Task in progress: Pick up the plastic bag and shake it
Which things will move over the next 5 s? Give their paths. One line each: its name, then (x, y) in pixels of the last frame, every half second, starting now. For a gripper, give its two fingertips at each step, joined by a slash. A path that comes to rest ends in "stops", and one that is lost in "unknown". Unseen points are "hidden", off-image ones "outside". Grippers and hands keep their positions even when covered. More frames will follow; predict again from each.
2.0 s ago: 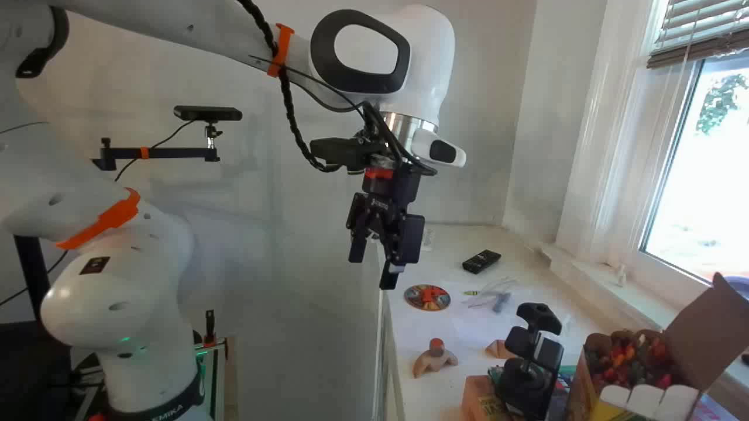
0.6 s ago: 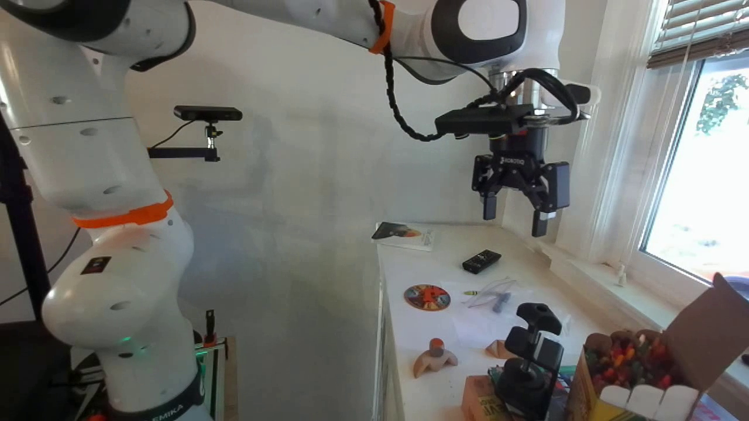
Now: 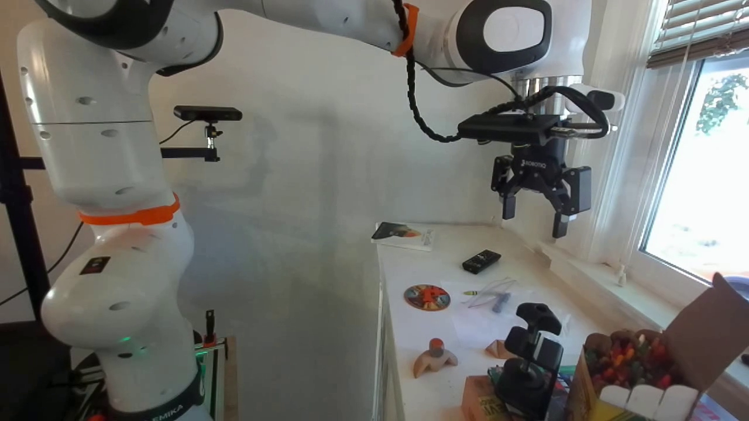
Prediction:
gripper: (559, 238)/(511, 221) (560, 243)/(514, 224) (576, 283)/(533, 254) (584, 326)/(552, 302) (579, 330)/(547, 308) (584, 326)/(545, 301) (587, 327)/(543, 298) (588, 326)/(540, 296) (582, 335)/(543, 309) (577, 340)/(556, 326) (568, 337)/(557, 329)

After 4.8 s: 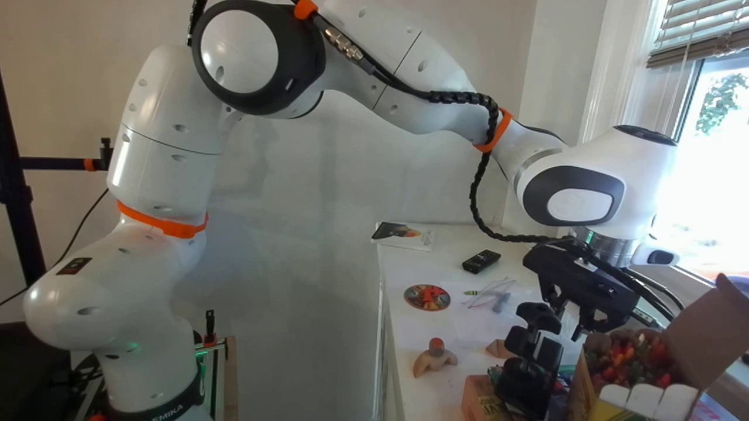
clear plastic zip bag: (518, 306) (518, 305) (518, 305) (518, 305) (518, 305) (519, 305) (551, 306) (585, 305) (612, 287) (624, 260) (622, 243)
silver coin: (504, 297) (504, 297) (504, 297) (504, 297) (504, 297) (505, 297) hidden (638, 316) (648, 298) (660, 272) (655, 255)
silver coin: (500, 303) (500, 303) (500, 303) (500, 303) (500, 303) (501, 303) hidden (626, 318) (637, 302) (649, 276) (645, 258)
silver coin: (496, 309) (496, 309) (496, 309) (496, 309) (496, 309) (497, 309) hidden (616, 320) (627, 304) (642, 278) (640, 260)
gripper: (575, 340)/(555, 327) (564, 334)/(557, 329) (566, 335)/(553, 327) (566, 338)/(551, 328) (559, 340)/(555, 337) (556, 337)/(555, 336) (591, 316)/(590, 315) (619, 287)/(619, 287) (644, 262)/(644, 263) (659, 222)/(659, 223) (657, 211)/(656, 211)

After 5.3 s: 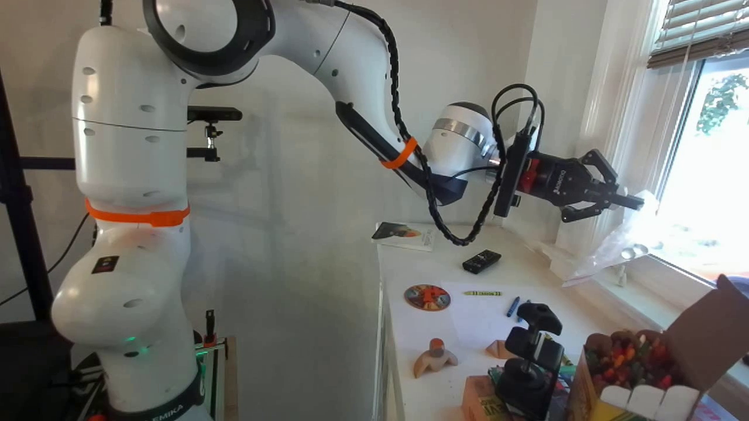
clear plastic zip bag: (613, 241) (608, 237) (613, 227) (617, 232) (621, 251) (618, 259) (619, 243) (630, 244) (641, 244) (649, 246) (613, 275)
silver coin: (639, 249) (636, 238) (647, 222) (651, 230) (649, 256) (641, 268) (648, 250) (649, 253) (649, 257) (643, 262) (591, 296)
silver coin: (630, 253) (626, 240) (635, 226) (638, 233) (638, 258) (630, 269) (635, 253) (637, 257) (639, 261) (636, 268) (585, 299)
silver coin: (626, 254) (622, 241) (632, 227) (635, 234) (634, 258) (623, 271) (623, 255) (627, 261) (631, 266) (629, 273) (580, 302)
gripper: (644, 203)/(644, 204) (645, 189)/(645, 189) (655, 173)/(655, 173) (660, 189)/(660, 189) (664, 204)/(664, 204) (656, 218)/(655, 218) (667, 202)/(666, 202) (662, 197)/(662, 197) (669, 183)/(669, 184) (663, 190)/(662, 190) (613, 243)/(613, 244)

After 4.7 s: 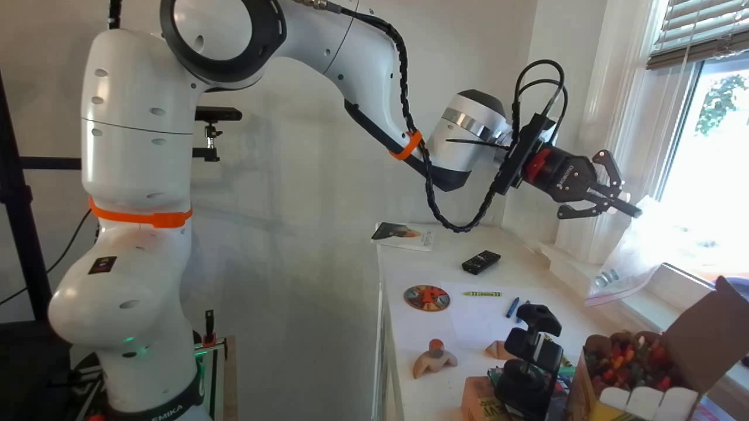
clear plastic zip bag: (633, 256) (602, 285) (559, 287) (556, 268) (568, 269) (590, 266) (585, 258) (574, 261) (571, 263) (575, 264) (579, 265)
silver coin: (612, 275) (580, 307) hidden (524, 283) (529, 288) (557, 288) (549, 276) (541, 281) (536, 286) (540, 290) (546, 293)
silver coin: (606, 278) (574, 309) hidden (518, 287) (523, 292) (552, 293) (546, 280) (539, 285) (534, 289) (539, 293) (546, 297)
silver coin: (600, 282) (570, 313) hidden (514, 290) (518, 297) (548, 298) (543, 284) (537, 289) (533, 293) (538, 297) (545, 302)
gripper: (646, 209)/(645, 210) (606, 250)/(605, 251) (563, 258)/(563, 258) (557, 221)/(556, 221) (559, 227)/(558, 227) (592, 225)/(591, 225) (569, 221)/(568, 221) (575, 223)/(574, 223) (572, 229)/(571, 229) (592, 229)/(591, 229) (608, 214)/(607, 214)

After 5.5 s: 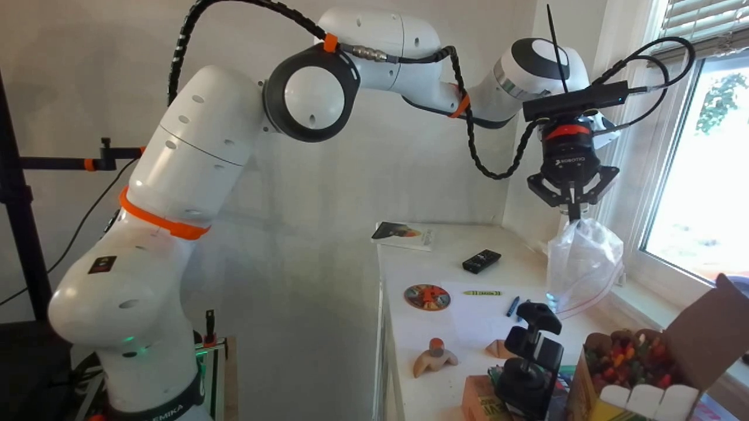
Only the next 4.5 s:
clear plastic zip bag: (583, 265) (548, 259) (514, 252) (491, 234) (531, 241) (562, 249) (569, 262) (565, 265) (557, 270) (554, 275)
yellow crayon: (482, 294) (482, 294) (482, 294) (482, 293) (475, 282) (469, 274) stops
silver coin: (552, 297) (515, 289) (478, 281) (494, 306) (491, 300) stops
silver coin: (552, 302) (515, 293) (477, 285) (475, 298) stops
silver coin: (552, 306) (520, 307) (488, 307) (481, 309) stops
gripper: (580, 228)/(579, 228) (530, 218)/(530, 218) (505, 214)/(505, 214) (504, 206)/(504, 206) (555, 206)/(555, 206) (567, 225)/(567, 225) (566, 243)/(566, 243) (568, 245)/(547, 249) (534, 211)/(498, 210) (511, 198)/(478, 185)

